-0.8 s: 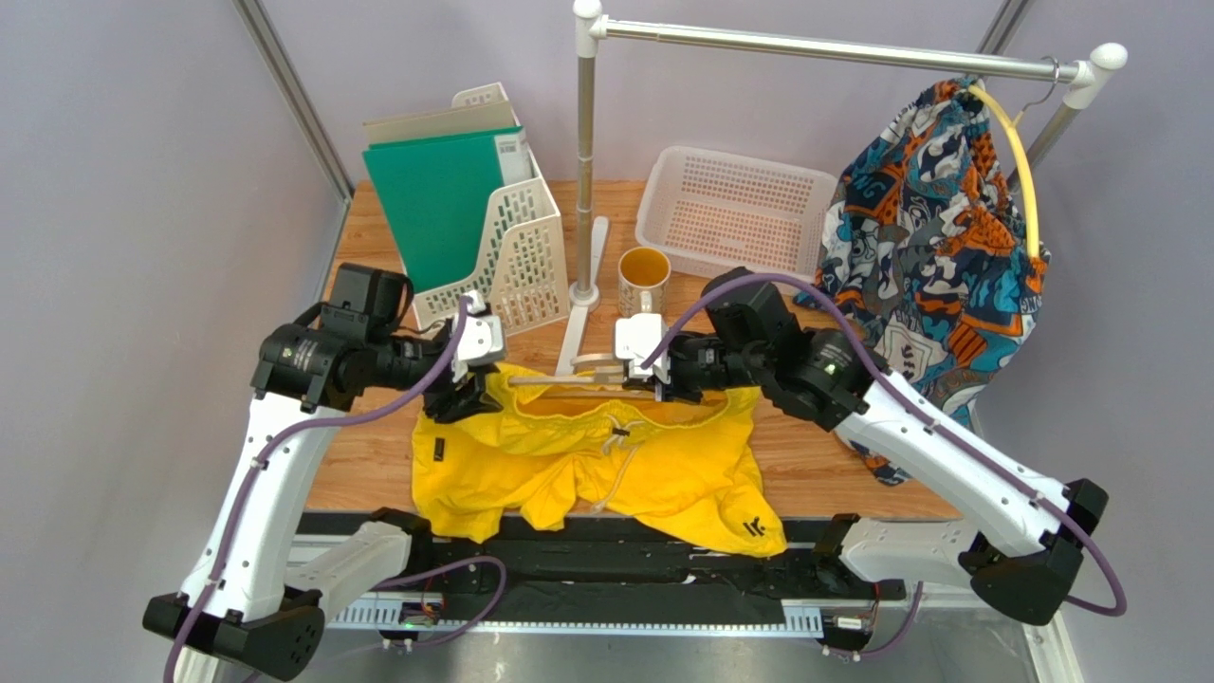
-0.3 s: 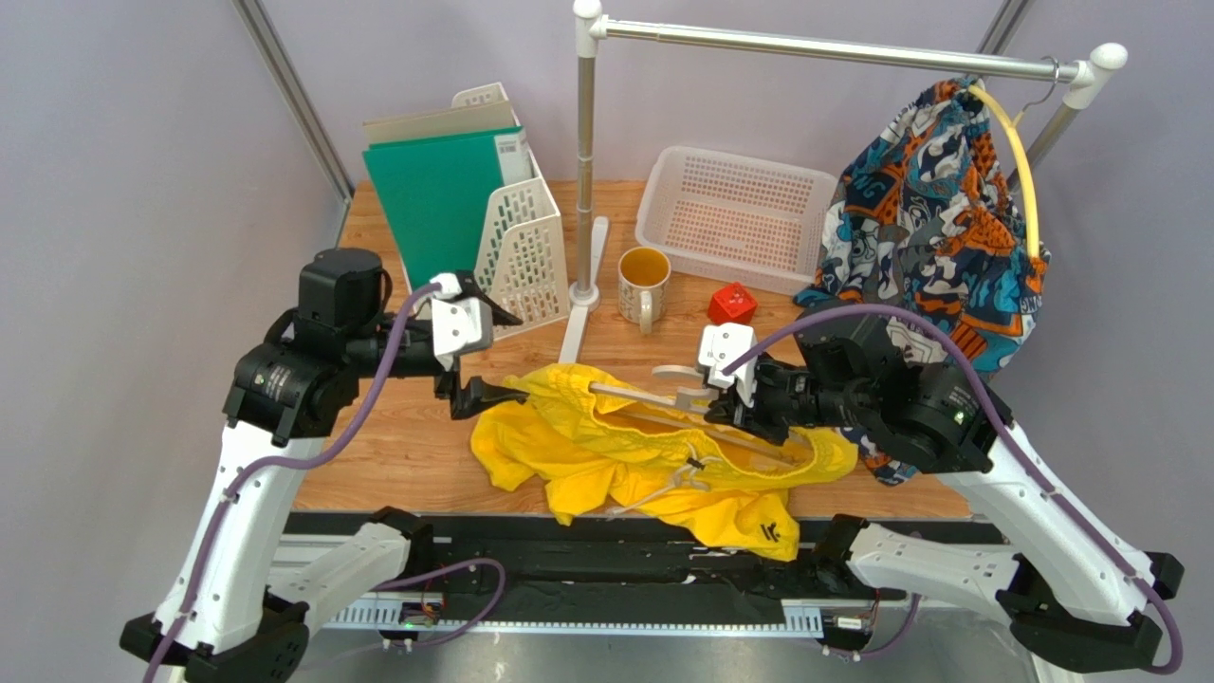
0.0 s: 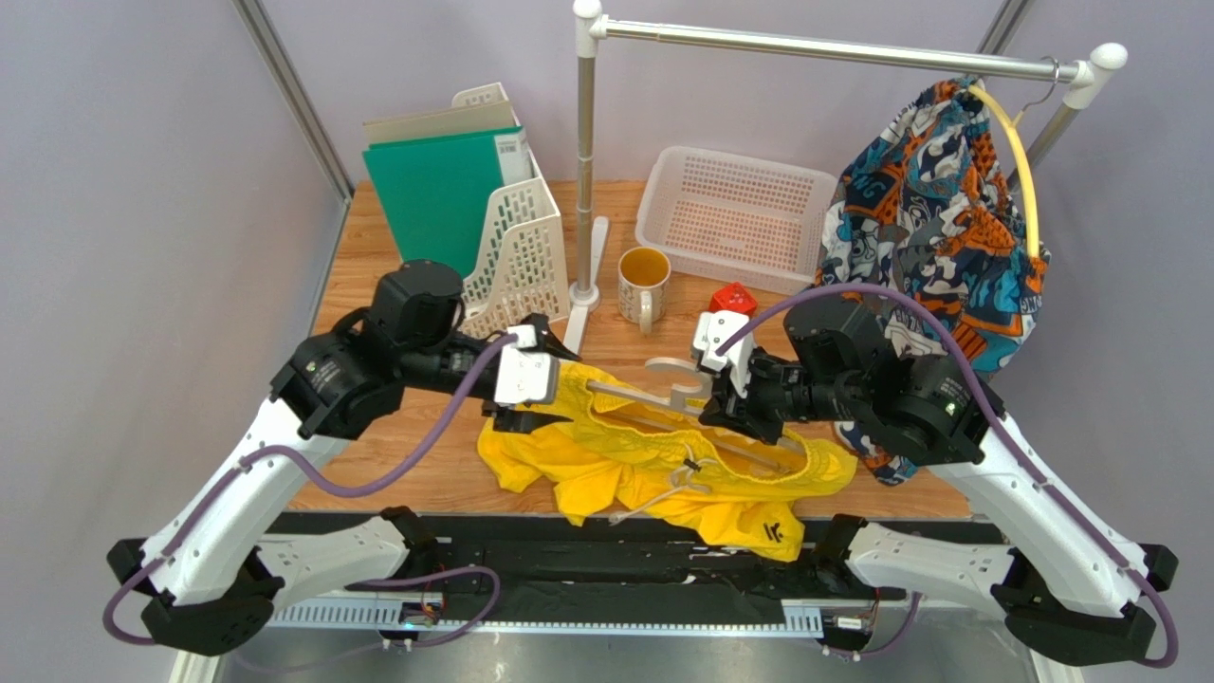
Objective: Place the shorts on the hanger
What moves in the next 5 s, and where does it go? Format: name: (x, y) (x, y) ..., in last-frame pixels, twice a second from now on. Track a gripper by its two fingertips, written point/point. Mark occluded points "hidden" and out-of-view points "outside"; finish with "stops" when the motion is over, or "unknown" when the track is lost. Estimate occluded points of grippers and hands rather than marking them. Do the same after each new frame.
yellow shorts: (662, 457) (665, 463) (657, 463) (654, 463) (681, 440) (750, 417) (792, 378) (821, 311) (846, 263) (845, 266) (862, 280)
beige hanger: (696, 408) (704, 406) (687, 406) (672, 400) (735, 386) (827, 373) (864, 297) (910, 185) (940, 127) (940, 123) (948, 134)
robot's left gripper: (581, 361)/(574, 418) (637, 373)/(633, 395) (619, 389)/(619, 389) (617, 394)/(617, 394) (589, 307)/(593, 348) (565, 295)/(576, 349) (560, 307)/(572, 374) (560, 328)/(568, 397) (560, 342)/(567, 409) (557, 348)/(565, 414) (543, 351)/(559, 407)
robot's right gripper: (705, 414)/(705, 414) (708, 412)/(708, 412) (714, 436)/(721, 408) (706, 420)/(708, 415) (761, 408)/(762, 408) (839, 407)/(840, 407) (865, 358)/(866, 358) (890, 235)/(890, 235) (930, 172)/(931, 172) (919, 176)/(919, 177) (900, 174)/(950, 187)

